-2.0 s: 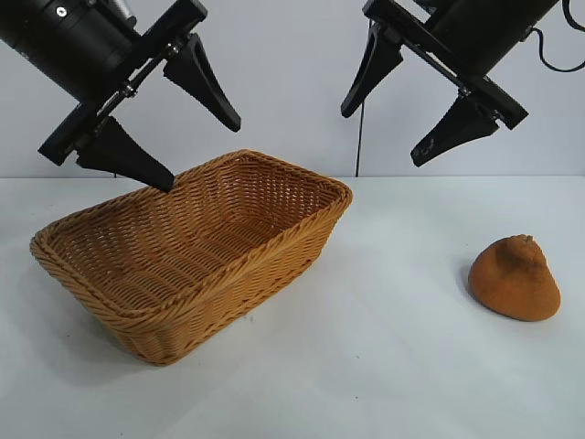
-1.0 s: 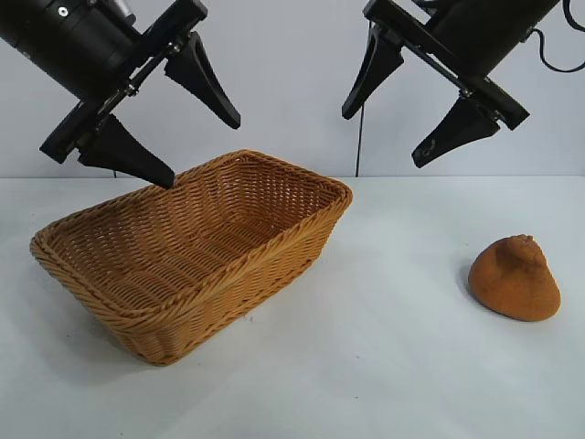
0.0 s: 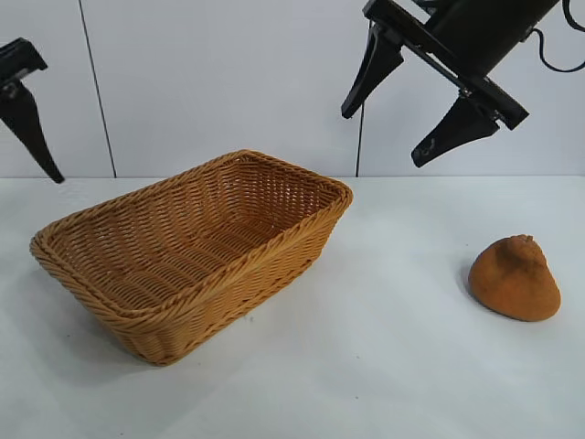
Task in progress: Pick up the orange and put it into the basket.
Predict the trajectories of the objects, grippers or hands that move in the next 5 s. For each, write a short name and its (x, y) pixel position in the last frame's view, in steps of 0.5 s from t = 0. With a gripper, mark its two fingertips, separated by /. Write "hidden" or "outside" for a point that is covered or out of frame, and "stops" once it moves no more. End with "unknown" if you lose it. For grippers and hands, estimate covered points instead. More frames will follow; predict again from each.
brown wicker basket: (191, 253) (191, 253) (191, 253) (217, 218) (254, 220) (273, 244) (274, 265) stops
robot's left gripper: outside/(39, 206) (33, 307)/(88, 265) (76, 358)/(113, 326) (110, 291)/(117, 285) (133, 248)/(140, 245) (150, 264)/(157, 262) (148, 290)/(174, 281) (118, 235)/(172, 221) (19, 150)/(77, 154) outside/(33, 134) outside

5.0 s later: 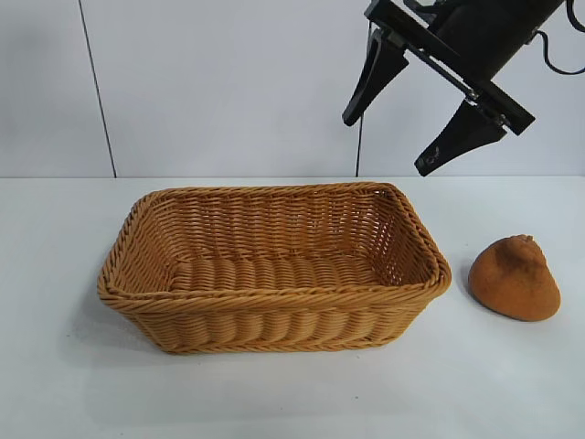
soft knobbed orange: (514, 279) (514, 279) (514, 279) (514, 279) (514, 279) (514, 279) (517, 277) (526, 271) (463, 166) (334, 132) (291, 194)
robot's right gripper: (361, 149)/(406, 178) (361, 150)/(406, 179) (361, 150)/(406, 179) (362, 149)/(407, 177) (421, 132)/(470, 145) (529, 134)/(581, 146) (484, 262)/(535, 274) (527, 293)/(530, 293) (488, 149)/(491, 150) (341, 141)/(344, 142) (290, 202)/(293, 202)

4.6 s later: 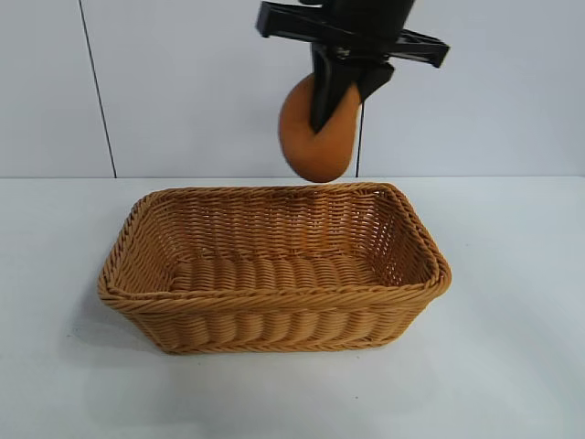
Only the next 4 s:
soft knobbed orange: (319, 128) (287, 203) (257, 272) (246, 276) stops
robot's right gripper: (321, 145)/(324, 145) (287, 220)/(290, 220) (251, 273)/(292, 265) (237, 131)/(294, 127) (371, 80)/(424, 78) (513, 83)/(570, 85) outside outside outside

